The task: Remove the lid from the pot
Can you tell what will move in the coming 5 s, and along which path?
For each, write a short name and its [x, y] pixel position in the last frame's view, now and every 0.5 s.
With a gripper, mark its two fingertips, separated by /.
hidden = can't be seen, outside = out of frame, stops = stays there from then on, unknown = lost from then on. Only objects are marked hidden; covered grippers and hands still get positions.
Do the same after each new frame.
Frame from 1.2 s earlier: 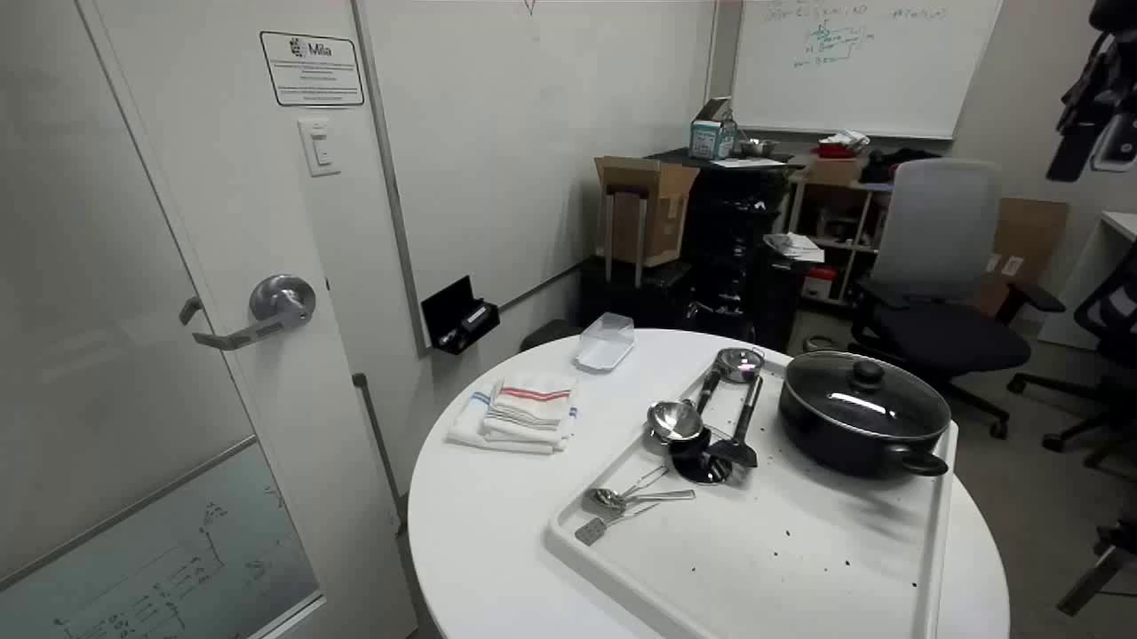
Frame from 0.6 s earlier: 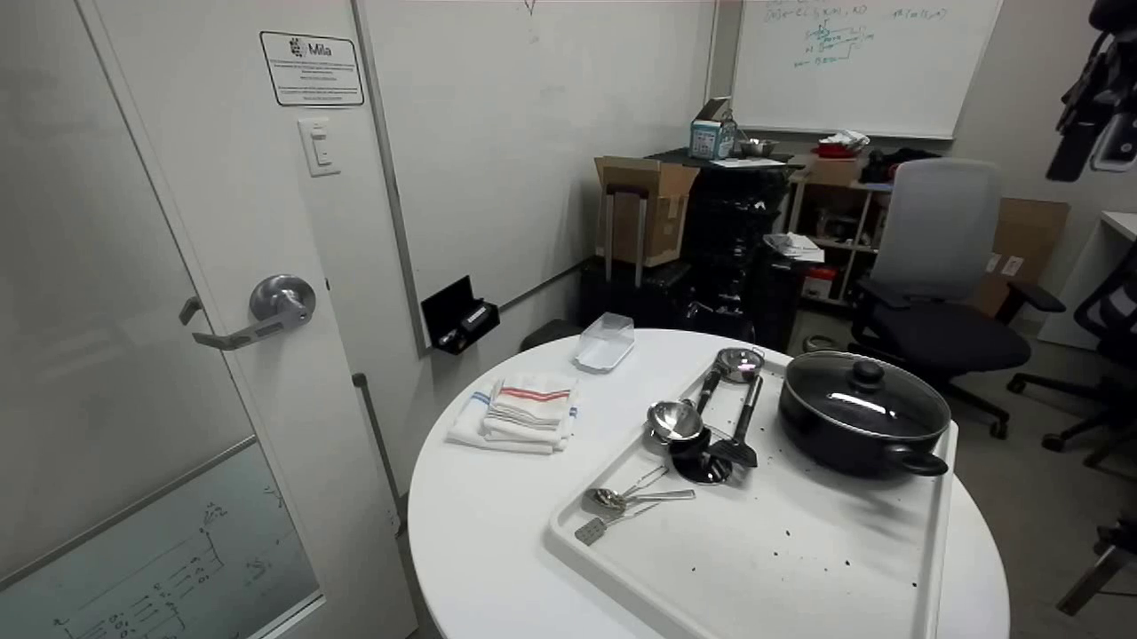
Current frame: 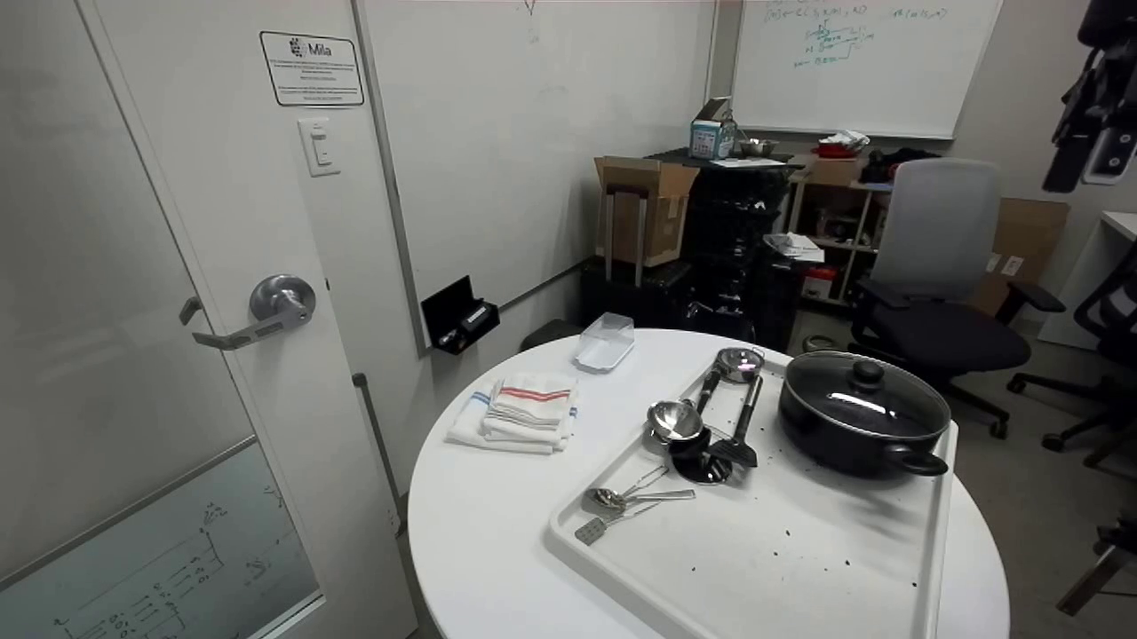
gripper: [1054, 190]/[1090, 185] [1014, 242]/[1014, 244] [966, 285]/[929, 289] [947, 322]/[896, 326] [930, 341]/[875, 344] [931, 354]/[875, 360] [914, 358]/[859, 365] [895, 364]/[841, 371] [887, 371]/[836, 375] [876, 371]/[846, 372] [875, 372]/[846, 373]

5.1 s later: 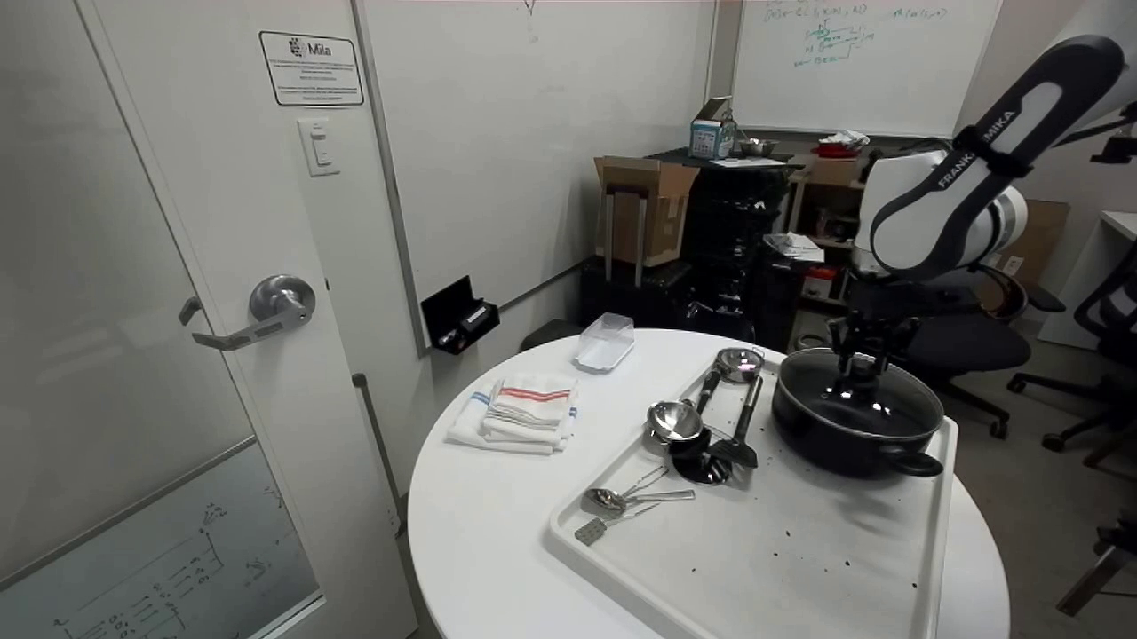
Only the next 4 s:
glass lid with black knob: [860, 390] [865, 379] [843, 372] [816, 399] [798, 442] [791, 487] [787, 515] [782, 542] [780, 559]
gripper: [875, 372]/[846, 374] [881, 360]/[851, 361] [861, 345]/[832, 348] [826, 366]/[800, 374] [804, 405]/[781, 421] [795, 454]/[776, 476] [801, 498]/[783, 523] [797, 523]/[782, 550] [778, 521]/[765, 547]

